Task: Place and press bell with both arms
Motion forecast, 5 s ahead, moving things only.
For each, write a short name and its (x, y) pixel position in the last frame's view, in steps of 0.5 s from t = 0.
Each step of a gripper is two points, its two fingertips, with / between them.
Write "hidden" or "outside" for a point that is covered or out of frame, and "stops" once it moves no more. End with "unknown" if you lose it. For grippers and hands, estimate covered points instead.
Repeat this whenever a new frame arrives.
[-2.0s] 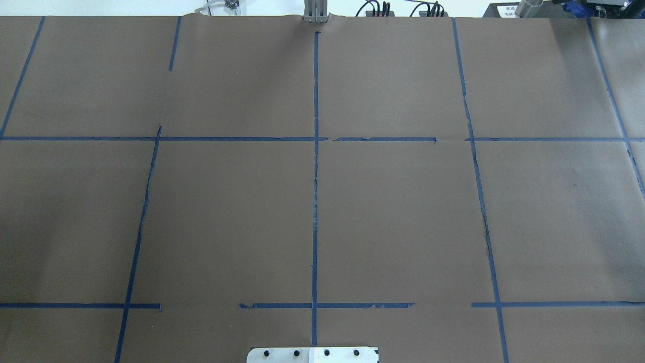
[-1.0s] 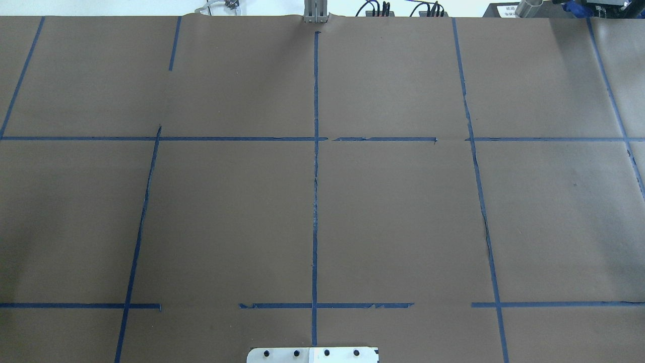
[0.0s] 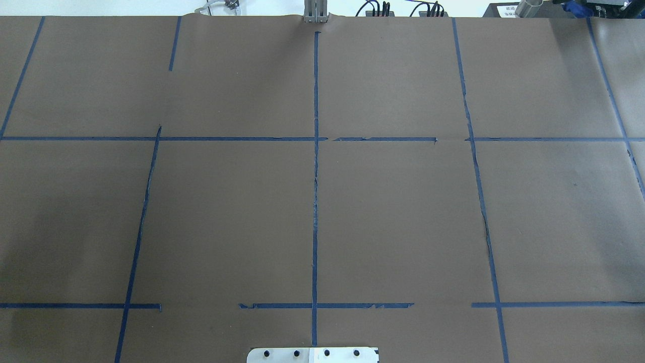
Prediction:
light blue bell: hidden (78, 237) (175, 186) (258, 162) (310, 157) (315, 166) (317, 173) stops
robot's left gripper: outside (66, 241)/(86, 234) (168, 188)/(190, 179) (262, 154)/(287, 145) (296, 159)/(320, 152) (301, 166)/(325, 160) (303, 175)/(327, 168) (300, 174)/(327, 167) (299, 163)/(332, 155) (270, 134)/(307, 122) (188, 136)/(227, 128)
robot's right gripper: outside outside outside outside outside outside outside outside outside (596, 142)/(629, 138) (463, 118)/(496, 126)

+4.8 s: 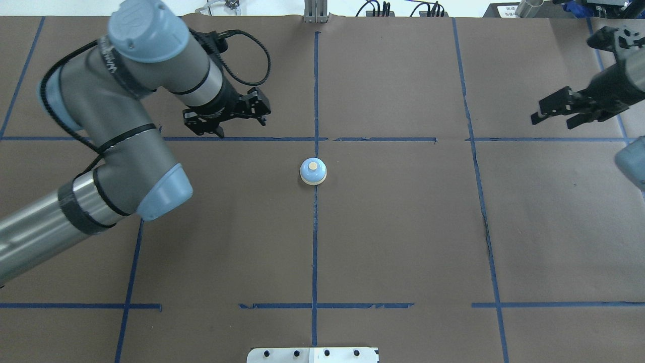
robot's left gripper: (224, 134)/(262, 123) (148, 140)/(189, 136) (107, 143)/(149, 143) (104, 144)/(148, 144) (105, 144)/(149, 143) (105, 143)/(149, 143) (105, 143)/(149, 143) (104, 144)/(148, 143) (97, 148)/(141, 148) (45, 144)/(89, 150) outside
robot's right gripper: (529, 123)/(562, 127) (387, 133)/(412, 142) (332, 153)/(332, 153) (318, 161)/(318, 161) (312, 164)/(312, 164) (314, 165)/(314, 165) (313, 165)/(313, 165) (357, 154)/(357, 154) (478, 141)/(479, 141) (590, 126)/(612, 127) outside

